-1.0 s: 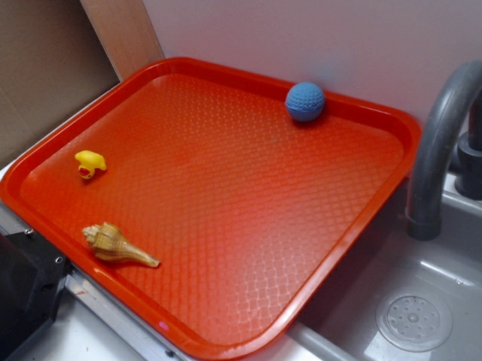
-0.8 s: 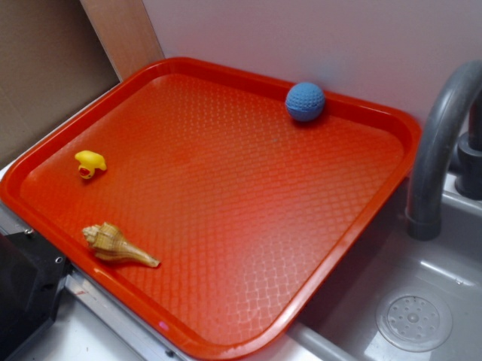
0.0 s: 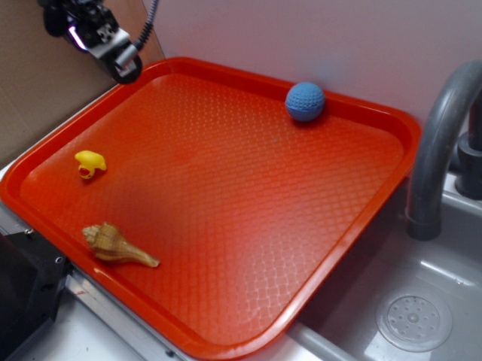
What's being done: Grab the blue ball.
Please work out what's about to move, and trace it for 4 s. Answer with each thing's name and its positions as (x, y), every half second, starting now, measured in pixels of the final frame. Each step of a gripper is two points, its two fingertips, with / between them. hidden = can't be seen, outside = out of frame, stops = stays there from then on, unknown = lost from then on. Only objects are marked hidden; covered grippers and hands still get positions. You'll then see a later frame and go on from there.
blue dimpled ball: (305, 102) (305, 102) (305, 102) (307, 103) (315, 107) (322, 107) (323, 109) (309, 113) (171, 35)
robot's right gripper: (97, 38)/(131, 60) (102, 36)/(134, 58) (186, 46)/(219, 65) (271, 83)/(308, 106) (288, 105)/(323, 125) (301, 101)/(336, 120) (315, 92)/(350, 110) (323, 101)/(349, 117) (181, 28)/(205, 39)

